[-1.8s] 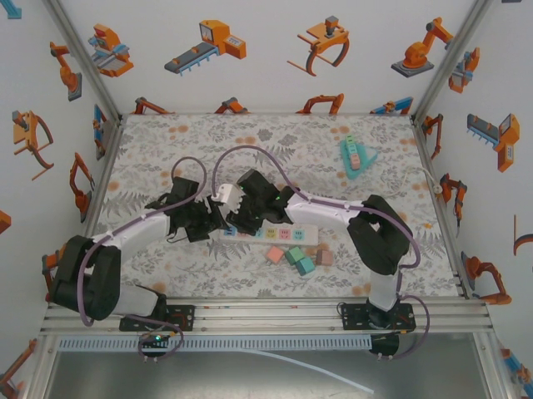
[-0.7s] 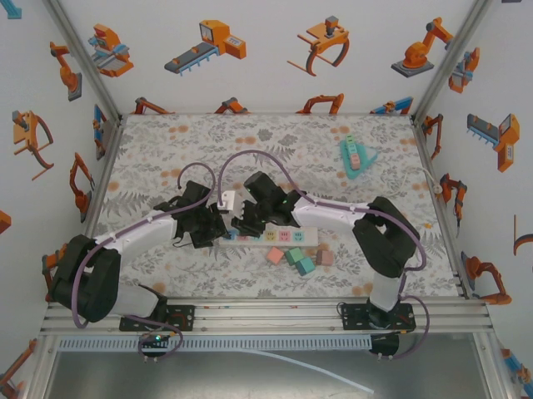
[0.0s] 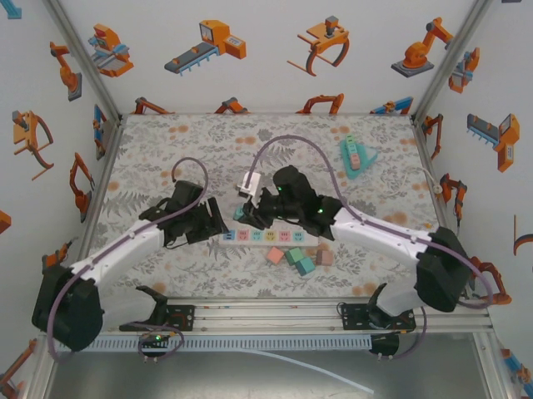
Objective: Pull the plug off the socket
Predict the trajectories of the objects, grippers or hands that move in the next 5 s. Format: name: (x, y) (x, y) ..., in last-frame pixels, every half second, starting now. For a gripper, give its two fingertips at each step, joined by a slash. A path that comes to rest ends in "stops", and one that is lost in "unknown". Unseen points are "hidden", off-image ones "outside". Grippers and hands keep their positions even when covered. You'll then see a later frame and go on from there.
teal cube plug: (241, 214) (266, 236) (280, 261) (281, 274) stops
teal triangular socket: (356, 159) (356, 159) (356, 159) (356, 159) (356, 159) (356, 159) hidden (355, 159) (333, 160) (283, 175) (250, 196)
pink plug: (355, 161) (355, 161) (355, 161) (355, 161) (355, 161) (355, 161) hidden (355, 161) (336, 163) (292, 177) (262, 197)
teal USB cube plug: (352, 150) (352, 150) (352, 150) (352, 150) (352, 150) (352, 150) hidden (352, 150) (330, 153) (281, 171) (249, 195)
green cube plug: (350, 140) (350, 140) (350, 140) (350, 140) (350, 140) (350, 140) hidden (349, 140) (324, 145) (269, 167) (236, 193)
robot's left gripper: (206, 223)/(222, 217) (219, 204)/(233, 213) (240, 228)/(243, 262) (248, 234)/(249, 269) (247, 232)/(249, 267) (247, 219)/(255, 252) (249, 204)/(265, 231) (238, 198)/(258, 223) (219, 193)/(247, 205) (194, 195)/(225, 201) (183, 180)/(207, 172)
robot's right gripper: (232, 212)/(236, 202) (267, 214)/(273, 210) (280, 252)/(287, 252) (274, 256)/(282, 257) (278, 253)/(288, 253) (301, 198)/(323, 188) (360, 110)/(384, 116) (374, 145)/(384, 156) (358, 139)/(367, 146) (287, 149)/(296, 148) (237, 179)/(247, 176)

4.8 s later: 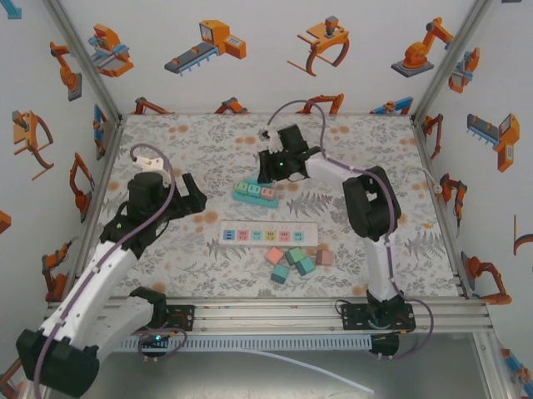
teal triangular socket: (256, 192) (243, 201) (236, 206) stops
pink plug: (267, 194) (254, 203) (247, 208) (247, 208) (247, 208) (247, 208) (245, 208) (245, 208) (244, 208) hidden hidden
teal USB cube plug: (254, 190) (240, 201) (233, 207) stops
green cube plug: (242, 188) (227, 200) (220, 206) stops
robot's left gripper: (172, 190)/(200, 184) (202, 161)/(219, 156) (216, 171)/(231, 169) (223, 183)/(238, 182) (221, 189)/(235, 189) stops
robot's right gripper: (256, 168)/(265, 166) (245, 157)/(258, 152) (258, 195)/(265, 177) (244, 211)/(247, 191) (238, 209)/(240, 195) (236, 209)/(237, 200) (235, 207)/(237, 198) (234, 211)/(235, 202) (234, 206)/(236, 198) (235, 212)/(236, 203) (237, 212)/(238, 202)

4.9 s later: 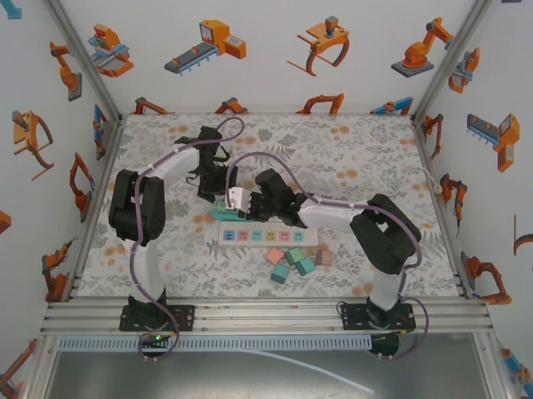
pink plug: hidden hidden hidden hidden (256, 230) (256, 259) (255, 260) (253, 254) stops
robot's left gripper: (220, 191)/(235, 192) (221, 192)/(236, 192) (220, 192)/(235, 192) (211, 178)/(230, 174) (226, 152)/(234, 161) (229, 184)/(227, 213) (230, 189)/(226, 220) (231, 188)/(227, 219) (218, 161)/(234, 177) (208, 149)/(227, 142) (217, 170)/(232, 165)
robot's right gripper: (236, 212)/(238, 203) (237, 210)/(239, 201) (234, 204)/(235, 195) (243, 180)/(251, 175) (253, 215)/(260, 214) (247, 251)/(253, 247) (246, 249)/(254, 244) (249, 235)/(259, 229) (250, 205)/(262, 192) (238, 199)/(243, 181) (228, 200)/(231, 184)

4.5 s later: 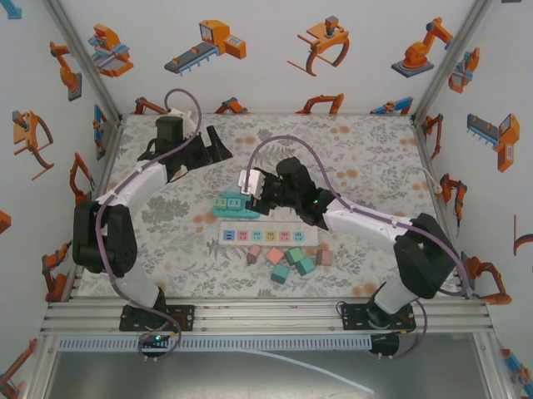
teal triangular socket: (236, 204) (237, 204) (237, 203) (239, 203) (241, 204) (245, 206) (249, 206) (253, 207) stops
teal USB cube plug: (234, 204) (235, 203) (236, 202) (238, 202) (241, 204) (245, 206) (249, 207) (253, 208) (257, 202) (257, 188) (262, 220)
green cube plug: (220, 203) (221, 203) (222, 203) (225, 203) (228, 207) (232, 209) (236, 209) (240, 209) stops
robot's left gripper: (208, 149)/(227, 143) (217, 170)/(233, 165) (224, 182)/(237, 178) (227, 182)/(240, 181) (234, 185)/(247, 187) (239, 187)/(252, 190) (242, 189)/(254, 193) (241, 190)/(254, 194) (241, 190)/(253, 194) (235, 186)/(250, 191) (241, 164)/(252, 174)
robot's right gripper: (238, 198)/(243, 180) (228, 200)/(231, 185) (224, 203)/(226, 193) (228, 206)/(228, 197) (232, 208)/(231, 199) (238, 209)/(237, 200) (243, 210)/(243, 201) (245, 211)/(245, 202) (242, 203)/(241, 193) (251, 185)/(255, 176) (271, 193)/(278, 192)

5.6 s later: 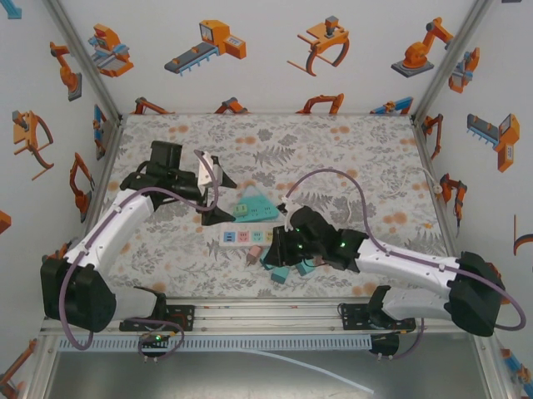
teal USB cube plug: (267, 259) (262, 269) stops
robot's left gripper: (239, 183)/(238, 212) (238, 192)/(234, 223) (237, 192)/(234, 223) (238, 187)/(236, 216) (218, 163)/(231, 176) (212, 165)/(226, 163) (226, 172)/(241, 172) (235, 185)/(249, 184) (233, 190)/(248, 191) stops
robot's right gripper: (264, 245)/(271, 244) (252, 262)/(259, 259) (252, 258)/(261, 255) (257, 250)/(268, 245) (264, 239)/(272, 223) (250, 230)/(250, 213) (238, 212)/(238, 196) (233, 216)/(233, 202) (233, 215)/(232, 205) stops

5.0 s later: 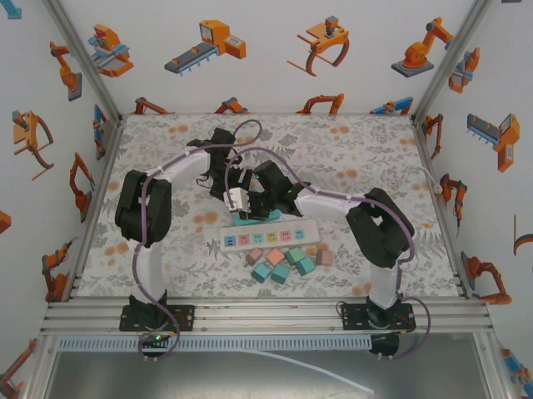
green cube plug: hidden hidden hidden (249, 195) (257, 213) (252, 231) (244, 249) (236, 267) (234, 271) stops
robot's left gripper: (234, 192)/(250, 194) (237, 192)/(251, 196) (232, 190)/(246, 196) (228, 185)/(244, 191) (242, 167)/(252, 183) (228, 189)/(226, 218) (216, 189)/(215, 217) (216, 190)/(215, 217) (217, 190)/(215, 217) (217, 188)/(216, 216) (206, 164)/(216, 194)
robot's right gripper: (235, 216)/(234, 207) (238, 220)/(236, 210) (241, 206)/(240, 197) (245, 187)/(250, 177) (255, 199)/(261, 196) (236, 244)/(241, 240) (225, 260)/(230, 255) (224, 263)/(230, 259) (224, 262)/(233, 255) (232, 245)/(241, 237) (307, 166)/(329, 162)

